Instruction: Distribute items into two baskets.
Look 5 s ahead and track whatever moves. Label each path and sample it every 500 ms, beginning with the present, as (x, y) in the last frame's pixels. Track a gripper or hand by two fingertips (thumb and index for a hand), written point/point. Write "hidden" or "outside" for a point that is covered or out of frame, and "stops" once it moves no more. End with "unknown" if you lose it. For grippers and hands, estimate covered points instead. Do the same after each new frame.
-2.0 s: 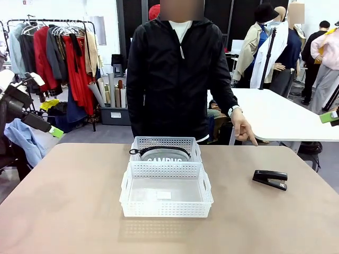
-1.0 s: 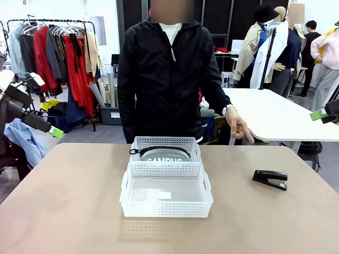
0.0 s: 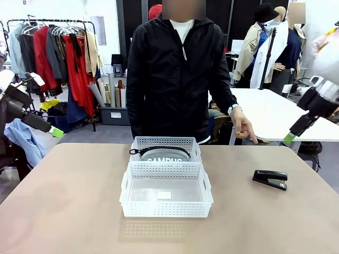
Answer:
black stapler: (270, 179) (270, 179) (270, 179) (270, 179) (270, 179) (270, 179) (270, 179) (270, 179) (270, 180) (275, 172) (282, 158)
human hand: (238, 133)/(257, 143) (237, 134)/(256, 144) (237, 135)/(254, 146) (236, 135)/(254, 146) (235, 136)/(253, 147) (234, 136)/(252, 148) (234, 136)/(250, 147) (229, 135)/(243, 146) (217, 143)/(226, 152) (210, 149)/(217, 157) (209, 149)/(215, 157)
robot's right gripper: (297, 137)/(287, 142) (289, 148)/(283, 157) (280, 154)/(279, 165) (274, 159)/(273, 171) (273, 166)/(273, 178) (273, 169)/(272, 182) (272, 172)/(272, 184) (271, 175)/(271, 184) (270, 179)/(270, 183) (270, 179)/(270, 183) (274, 166)/(273, 170)

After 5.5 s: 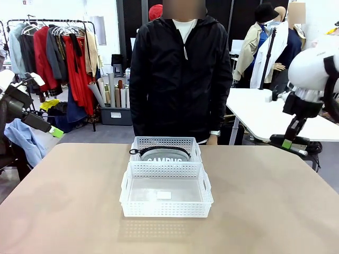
black stapler: (289, 144) (294, 138) (296, 139) (296, 139) (296, 139) (296, 139) (296, 139) (283, 139) (261, 144) (236, 151) (207, 155)
human hand: (207, 149)/(213, 158) (207, 150)/(212, 158) (205, 148)/(210, 157) (198, 133)/(200, 141) (180, 107)/(181, 116) (165, 132)/(175, 149) stops
robot's right gripper: (289, 145)/(286, 148) (295, 137)/(291, 139) (297, 140)/(292, 142) (297, 140)/(292, 142) (297, 140)/(292, 142) (297, 140)/(292, 142) (297, 140)/(292, 142) (286, 139)/(281, 142) (264, 143)/(260, 147) (237, 149)/(235, 155) (206, 156)/(205, 162)

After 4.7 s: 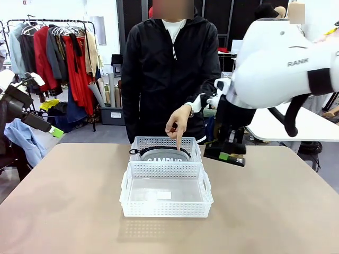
black stapler: (225, 153) (196, 156) (174, 161) (167, 173) (165, 184) (165, 190) (165, 193) stops
human hand: (167, 131)/(179, 150) (165, 131)/(177, 149) (164, 131)/(175, 149) outside outside outside outside (204, 149)/(210, 158) outside outside outside
robot's right gripper: (225, 152)/(224, 158) (195, 156)/(194, 162) (172, 160)/(172, 166) (167, 172)/(166, 178) (164, 184)/(164, 190) (165, 191)/(164, 197) (164, 192)/(164, 198) (166, 176)/(165, 190) (173, 161)/(172, 178) stops

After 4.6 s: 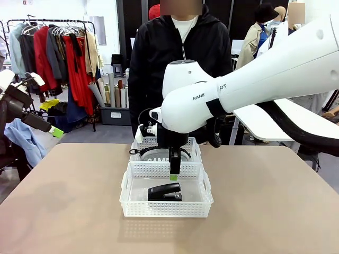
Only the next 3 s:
robot's right gripper: (173, 162)/(172, 180) (173, 162)/(172, 180) (188, 153)/(185, 169) (251, 142)/(243, 155) (290, 143)/(280, 150) (294, 132)/(287, 139) (293, 130)/(286, 137)

